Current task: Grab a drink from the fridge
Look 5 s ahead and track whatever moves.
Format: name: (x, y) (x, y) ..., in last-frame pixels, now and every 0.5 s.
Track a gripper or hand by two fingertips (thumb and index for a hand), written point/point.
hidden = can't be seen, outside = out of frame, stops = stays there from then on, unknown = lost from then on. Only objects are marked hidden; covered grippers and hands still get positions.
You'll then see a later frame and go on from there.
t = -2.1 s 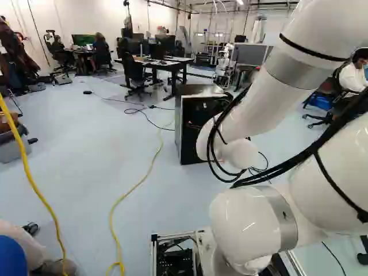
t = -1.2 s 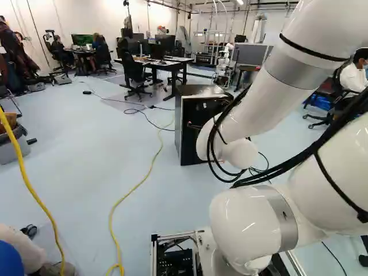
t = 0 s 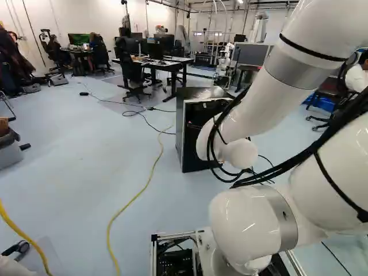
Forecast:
black mini fridge door: (208, 136) (210, 139) (212, 141) (214, 143) (216, 146) (219, 149) (218, 150) (218, 150) (218, 150) (223, 151) (225, 151)

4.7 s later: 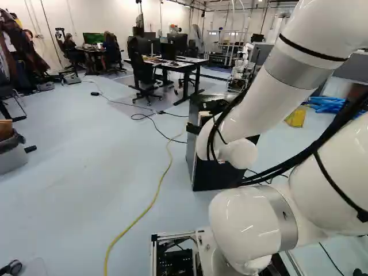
robot's right gripper: (190, 124)/(215, 123) (190, 124)/(215, 123) (191, 124)/(216, 123) (193, 123)/(218, 123) (194, 122)/(219, 124) (195, 121)/(220, 124) (193, 120)/(218, 124) (189, 118)/(214, 123) (185, 118)/(209, 124) (182, 120)/(205, 126) (180, 120)/(203, 126)

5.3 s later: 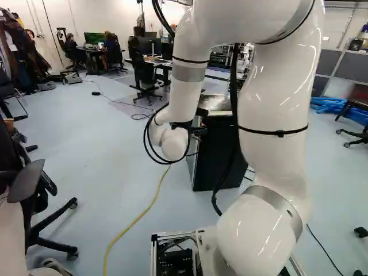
robot's right gripper: (179, 119)/(202, 126) (181, 120)/(202, 126) (184, 120)/(204, 128) (188, 120)/(207, 130) (190, 120)/(208, 130) (191, 119)/(209, 130) (194, 119)/(211, 130) (197, 119)/(214, 129) (198, 119)/(216, 129) stops

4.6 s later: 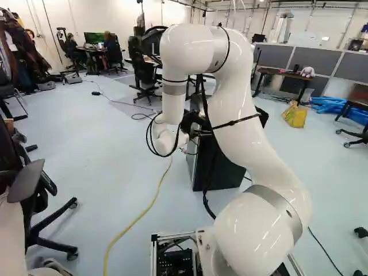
black mini fridge door: (225, 151) (225, 151) (225, 151) (227, 154) (228, 156) (232, 161) (236, 166) (241, 169) (246, 172) (254, 174) (263, 177)
robot's right gripper: (199, 119)/(217, 129) (200, 119)/(218, 129) (201, 119)/(219, 129) (204, 119)/(222, 129) (210, 121)/(228, 132) (214, 126)/(235, 136) (219, 132)/(242, 142) (226, 138)/(251, 148) (240, 144)/(268, 155) (258, 150)/(289, 164) (275, 154)/(306, 173)

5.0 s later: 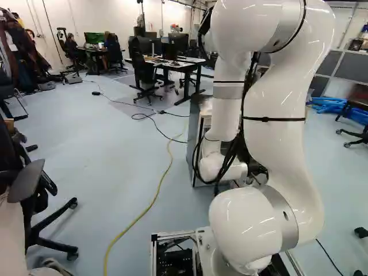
black mini fridge door: (263, 177) (270, 176) (277, 175) (282, 174) (285, 173) stops
robot's right gripper: (275, 154)/(306, 173) (291, 154)/(316, 177) (304, 155)/(322, 180) (316, 153)/(329, 178) (320, 154)/(331, 179) (311, 155)/(331, 180) (294, 152)/(320, 174) (270, 146)/(300, 163) (252, 139)/(279, 151) (247, 139)/(271, 151) (250, 137)/(271, 150)

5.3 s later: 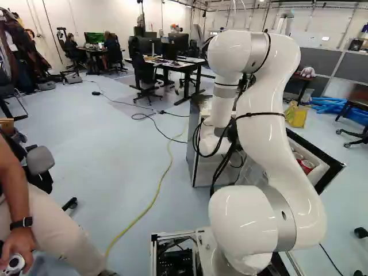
human hand: (2, 266)/(25, 272) (5, 268)/(28, 271) (16, 264)/(30, 271) (19, 261)/(31, 271) (18, 260)/(32, 271) (18, 261)/(32, 271) (10, 267)/(32, 270) (6, 270)/(32, 270) (3, 273)/(33, 271) (3, 272)/(32, 271) (2, 270)/(32, 271)
robot's right gripper: (253, 136)/(272, 150) (255, 137)/(272, 153) (255, 136)/(272, 153) (253, 136)/(272, 152) (255, 137)/(271, 150) (256, 138)/(271, 149) (257, 138)/(270, 149) (257, 139)/(270, 149) (257, 140)/(269, 150) (260, 140)/(272, 150) (265, 139)/(276, 150)

